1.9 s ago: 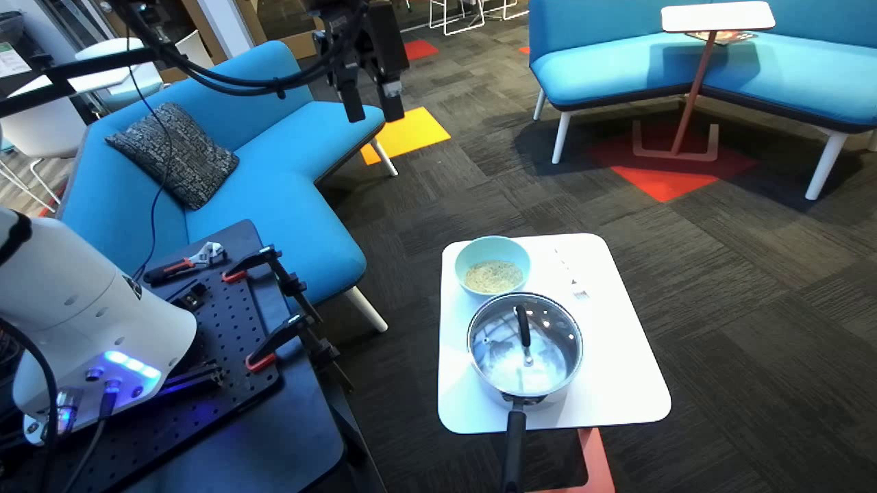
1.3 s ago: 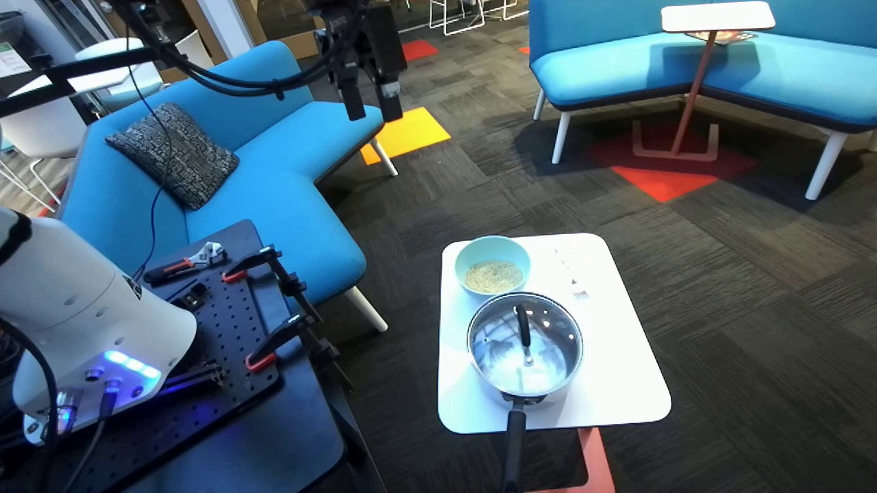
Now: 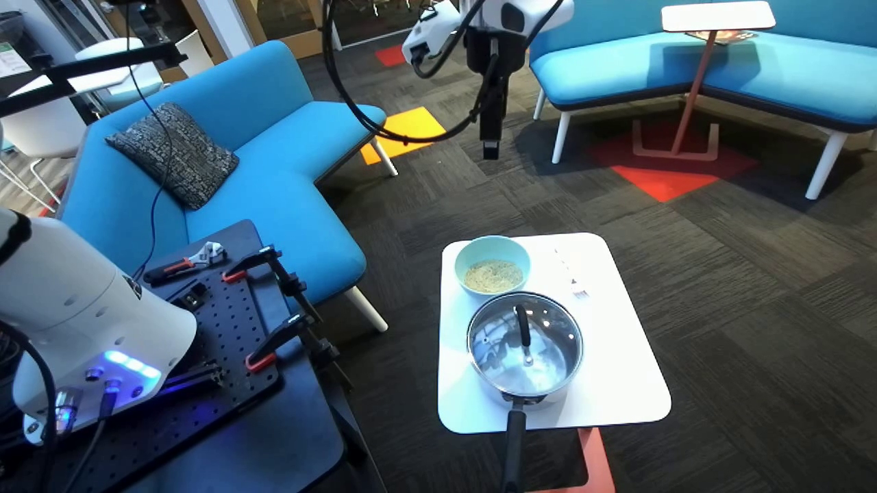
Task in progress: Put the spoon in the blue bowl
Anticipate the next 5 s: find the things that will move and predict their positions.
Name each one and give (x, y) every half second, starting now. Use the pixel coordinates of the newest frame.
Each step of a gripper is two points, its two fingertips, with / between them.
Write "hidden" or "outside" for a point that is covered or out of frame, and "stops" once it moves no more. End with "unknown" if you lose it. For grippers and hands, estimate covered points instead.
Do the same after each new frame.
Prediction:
silver metal fork: (569, 273) (569, 273) (569, 273) (569, 273) (569, 273) (569, 273) (569, 273) (569, 273) (569, 272) (575, 271) (581, 259)
gripper: (494, 157)/(497, 126) (514, 170)/(529, 140) (538, 202)/(567, 178) (548, 228)/(584, 209) (547, 228)/(584, 211) (539, 240)/(579, 228) (541, 251)/(580, 240) (542, 253)/(581, 242) (551, 253)/(570, 248) (559, 251)/(566, 249) (567, 237)/(573, 235)

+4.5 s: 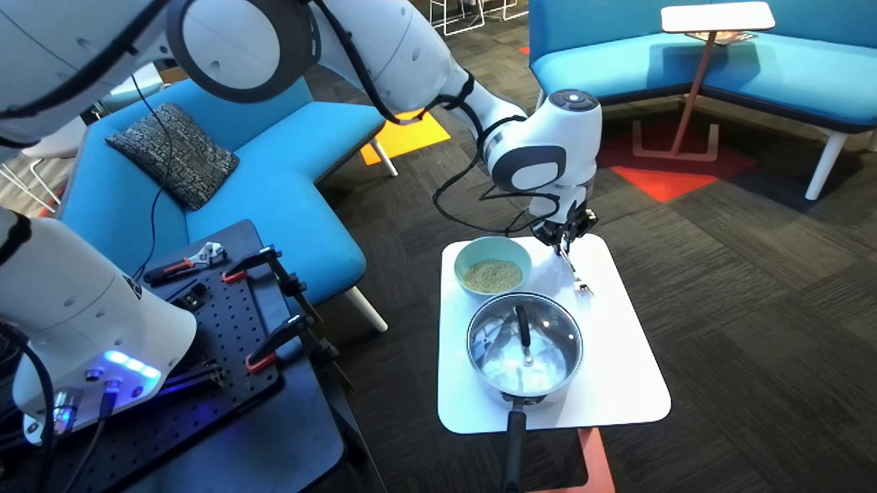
silver metal fork: (574, 271) (581, 260) (577, 244) (558, 231) (539, 217) (520, 203) (499, 203) (495, 212) (496, 218) hidden hidden
gripper: (559, 251)/(566, 249) (566, 239)/(573, 237) (551, 212)/(558, 209) (539, 210)/(546, 207) (544, 197)/(551, 193) (509, 159)/(517, 156) (486, 154)/(494, 152) (485, 162)/(493, 160) (493, 173)/(501, 171) (493, 191)/(501, 189) (491, 201)/(498, 199)

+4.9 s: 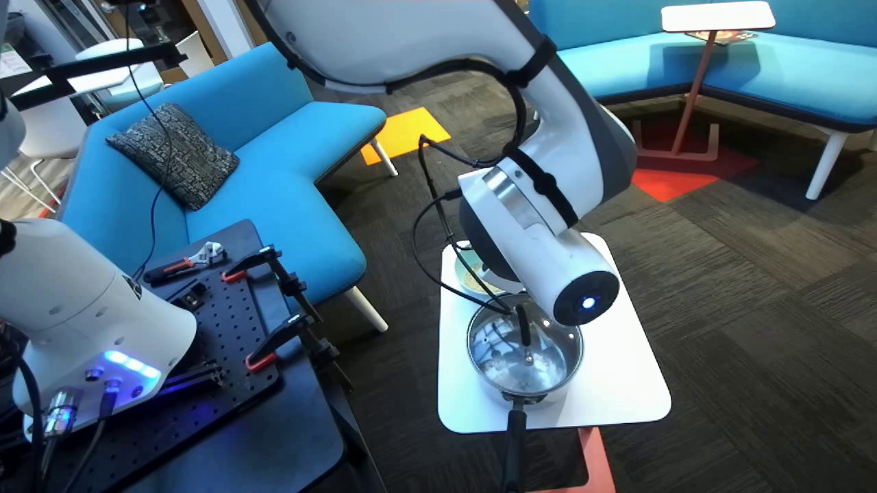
gripper: (491, 199)/(499, 197) (488, 206)/(496, 204) (483, 206)/(490, 203) (477, 205)/(484, 203) (472, 212)/(479, 210) (476, 223)/(483, 222) (487, 219)/(495, 217) (495, 210)/(503, 208) (488, 205)/(495, 203) (482, 210)/(489, 208) (488, 223)/(495, 222)

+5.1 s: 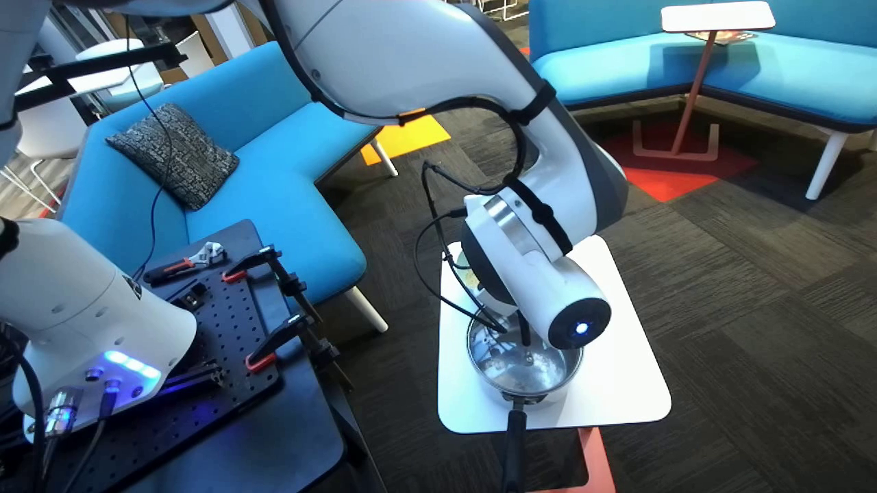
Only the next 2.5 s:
gripper: (490, 223)/(497, 222) (497, 221)/(504, 219) (492, 211)/(499, 209) (485, 216)/(492, 214) (481, 228)/(491, 226) (470, 235)/(503, 227)

